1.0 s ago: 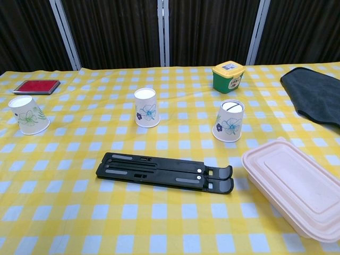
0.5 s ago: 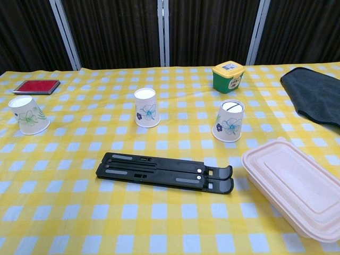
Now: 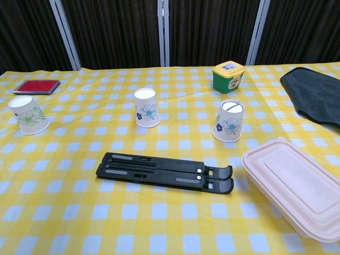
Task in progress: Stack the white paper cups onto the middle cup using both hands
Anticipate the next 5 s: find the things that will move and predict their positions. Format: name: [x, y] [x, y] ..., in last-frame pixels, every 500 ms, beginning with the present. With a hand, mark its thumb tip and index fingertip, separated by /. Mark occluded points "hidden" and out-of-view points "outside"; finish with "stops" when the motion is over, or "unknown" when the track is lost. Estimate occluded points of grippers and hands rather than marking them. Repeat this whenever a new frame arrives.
white paper cup with green flower: [29, 115] [29, 115] [31, 115] [50, 102] [93, 70] [127, 69] [142, 86] [145, 101] stops
left robot hand: outside outside [11, 111]/[25, 90] [40, 99]/[50, 80] [80, 67]/[91, 47] [116, 66]/[127, 45] [129, 82]/[141, 58] [97, 96]/[114, 52] [4, 115]/[18, 55] outside outside
right robot hand: outside outside outside outside outside outside outside outside outside [297, 95]/[283, 59] [252, 113]/[239, 88]

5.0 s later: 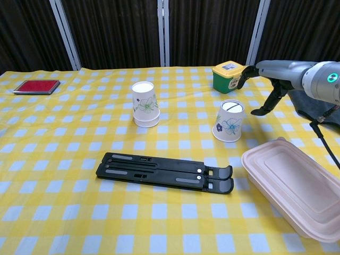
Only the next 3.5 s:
white paper cup with blue flower and black line: [229, 121] [229, 121] [222, 116] [193, 94] [158, 78] [144, 77] [144, 93] [145, 100]
right robot hand: [252, 113]/[239, 88] [242, 115]/[230, 95] [230, 112]/[220, 94] [201, 91]/[192, 70] [165, 75]/[157, 54] [150, 75]/[143, 51] [154, 88]/[144, 53] [183, 84]/[172, 42]

